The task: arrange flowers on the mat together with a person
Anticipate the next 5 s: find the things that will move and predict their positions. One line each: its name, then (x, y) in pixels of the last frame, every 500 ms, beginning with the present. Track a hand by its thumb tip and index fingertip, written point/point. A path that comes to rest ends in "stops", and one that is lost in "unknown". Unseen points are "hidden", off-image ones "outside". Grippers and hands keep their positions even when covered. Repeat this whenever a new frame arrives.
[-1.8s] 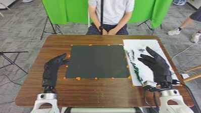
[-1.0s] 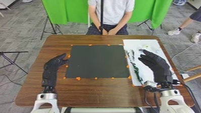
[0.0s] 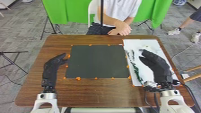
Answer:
green leafy stem: (137, 72) (137, 72) (109, 73) (92, 71) (79, 70) stops
left robot hand: (68, 60)/(66, 53) (68, 60)/(66, 54) (68, 61)/(66, 54) (66, 61)/(63, 54) (60, 61)/(56, 55) (52, 62)/(47, 56) (53, 64)/(48, 57) (54, 64)/(49, 58) stops
right robot hand: (139, 57)/(143, 50) (139, 57)/(143, 50) (139, 57)/(144, 50) (139, 57)/(144, 50) (140, 57)/(144, 50) (141, 57)/(145, 50) (157, 58)/(162, 52) (167, 64)/(173, 58) (165, 73)/(174, 67) (165, 79)/(174, 74) (166, 81)/(172, 77)
human hand on the left: (129, 29)/(131, 32) (139, 65)/(136, 71) (110, 66)/(107, 67) (94, 65)/(91, 65) (82, 65)/(78, 64) (112, 44)/(109, 47) (119, 30)/(118, 33) (110, 29)/(108, 33) (109, 30)/(108, 34) stops
human hand on the right: (108, 33)/(109, 35) (110, 33)/(111, 35) outside outside (110, 32)/(108, 35) (110, 33)/(109, 35) (108, 32)/(107, 34) (107, 31)/(105, 34) stops

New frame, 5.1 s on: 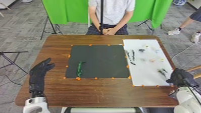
branched olive-green sprig: (166, 74) (159, 60) (126, 51) (110, 58) (96, 64) (94, 69) stops
left robot hand: (55, 65)/(51, 58) (55, 65)/(51, 59) (55, 65)/(51, 59) (56, 65)/(53, 59) (58, 66)/(54, 59) (58, 66)/(55, 59) (58, 66)/(55, 59) (58, 66)/(55, 59) (59, 66)/(56, 60) (61, 66)/(58, 59) (61, 66)/(58, 59)
right robot hand: (166, 81)/(171, 78) (161, 65)/(166, 64) (129, 56)/(134, 56) (112, 63)/(117, 61) (98, 69)/(102, 66) (96, 70)/(100, 68) (95, 70)/(99, 66) (117, 50)/(117, 44) (152, 50)/(163, 39) (155, 64)/(168, 54) (155, 65)/(168, 55)
human hand on the left: (109, 31)/(107, 34) (108, 31)/(107, 35) (108, 31)/(107, 35) (108, 32)/(106, 35) (108, 32)/(106, 35) (108, 32)/(106, 35) (108, 32)/(106, 35) (108, 32)/(106, 35) (108, 31)/(107, 34) (121, 29)/(121, 33) (129, 50)/(127, 51)

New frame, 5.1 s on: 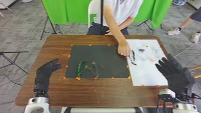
dark forked stem: (132, 57) (115, 66) (111, 68) stops
small white flower: (144, 60) (144, 60) (144, 60) (144, 60) (144, 60) (144, 60) hidden hidden hidden (140, 57) (136, 44)
left robot hand: (61, 66)/(58, 59) (61, 66)/(58, 60) (61, 66)/(58, 60) (61, 66)/(58, 60) (61, 66)/(58, 60) (61, 67)/(58, 60) (61, 66)/(58, 60) (62, 66)/(58, 60) (62, 66)/(58, 59) (60, 66)/(57, 59) (55, 66)/(52, 59)
right robot hand: (155, 64)/(169, 54) (154, 65)/(167, 55) (154, 64)/(167, 55) (155, 65)/(166, 54) (159, 67)/(164, 50) (143, 57)/(148, 49) (140, 60)/(145, 53) (140, 61)/(143, 55) (141, 61)/(143, 58) (140, 59)/(141, 55) (138, 46)/(138, 42)
human hand on the left: (130, 55)/(128, 56) (113, 62)/(111, 62) (116, 56)/(108, 58) (119, 28)/(117, 31) (108, 30)/(107, 34) stops
human hand on the right: (106, 32)/(105, 35) (109, 32)/(108, 35) (109, 32)/(108, 35) (106, 32)/(107, 35) (105, 29)/(104, 34) (105, 28)/(103, 33) (105, 28)/(103, 33) (105, 28)/(103, 33) stops

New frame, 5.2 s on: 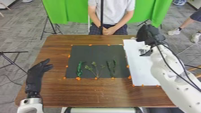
small white flower: (134, 38) (86, 40) (68, 59) (77, 67) stops
pink flower: hidden (152, 60) (152, 60) (152, 60) hidden hidden hidden (152, 60) (152, 60) (152, 60) (126, 59)
left robot hand: (53, 66)/(49, 59) (43, 68)/(38, 62) (46, 67)/(42, 61) (50, 67)/(46, 61) (51, 67)/(46, 61) (51, 68)/(47, 62) (54, 68)/(50, 62) (56, 68)/(52, 62) stops
right robot hand: (137, 40)/(137, 37) (90, 40)/(88, 37) (71, 59)/(68, 55) (76, 64)/(71, 59) (80, 49)/(75, 42) (86, 24)/(83, 16) (132, 38)/(138, 27) (159, 56)/(170, 45) (158, 62)/(169, 53) (157, 59)/(167, 50) (157, 59)/(168, 50)
human hand on the left: (107, 30)/(106, 34) outside (107, 30)/(106, 34) (107, 30)/(106, 34) (107, 30)/(106, 34) (107, 30)/(106, 34) (108, 30)/(106, 34) (109, 30)/(106, 34) (126, 31)/(124, 34) (147, 48)/(145, 51) (127, 58)/(125, 60)

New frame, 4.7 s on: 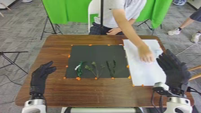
pink flower: (152, 60) (109, 58) (83, 58) stops
right robot hand: (156, 59)/(167, 50) (158, 59)/(168, 50) (159, 60)/(169, 51) (158, 61)/(168, 53) (159, 58)/(169, 49) (166, 51)/(175, 40) (169, 48)/(178, 36) (167, 51)/(174, 42) (163, 56)/(168, 49) (158, 61)/(161, 55) (159, 62)/(160, 60)
human hand on the left: (153, 59)/(151, 62) (110, 58)/(108, 59) (91, 56)/(88, 57) (108, 44)/(105, 46) (116, 26)/(114, 30) (111, 28)/(109, 32) (108, 29)/(106, 33) (110, 28)/(107, 33) stops
human hand on the right: (108, 31)/(106, 34) (108, 31)/(107, 33) (109, 31)/(107, 33) (109, 31)/(107, 34) (106, 31)/(105, 34) (106, 29)/(104, 33) (106, 27)/(104, 33) (107, 27)/(105, 33) (108, 27)/(105, 33) stops

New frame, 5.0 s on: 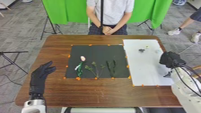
right robot hand: (159, 62)/(160, 60) (163, 56)/(164, 53) (131, 31)/(131, 28) (107, 47)/(106, 44) (88, 60)/(86, 57) (89, 63)/(86, 61) (90, 64)/(86, 60) (90, 57)/(87, 51) (114, 47)/(118, 38) (155, 38)/(168, 23) (153, 52)/(165, 39)
human hand on the left: (111, 29)/(107, 33) (110, 29)/(107, 33) (110, 29)/(107, 33) (110, 29)/(107, 33) (110, 30)/(107, 34) (110, 30)/(107, 34) (110, 30)/(107, 34) (110, 30)/(107, 34) (110, 30)/(107, 34) (110, 30)/(107, 34) (119, 28)/(116, 32)
human hand on the right: (108, 28)/(105, 34) (108, 29)/(105, 34) (108, 29)/(105, 34) (109, 29)/(105, 34) (109, 30)/(105, 34) (109, 30)/(105, 34) (109, 30)/(105, 34) (109, 30)/(105, 34) (109, 30)/(105, 34) (109, 30)/(105, 34) (106, 31)/(105, 34)

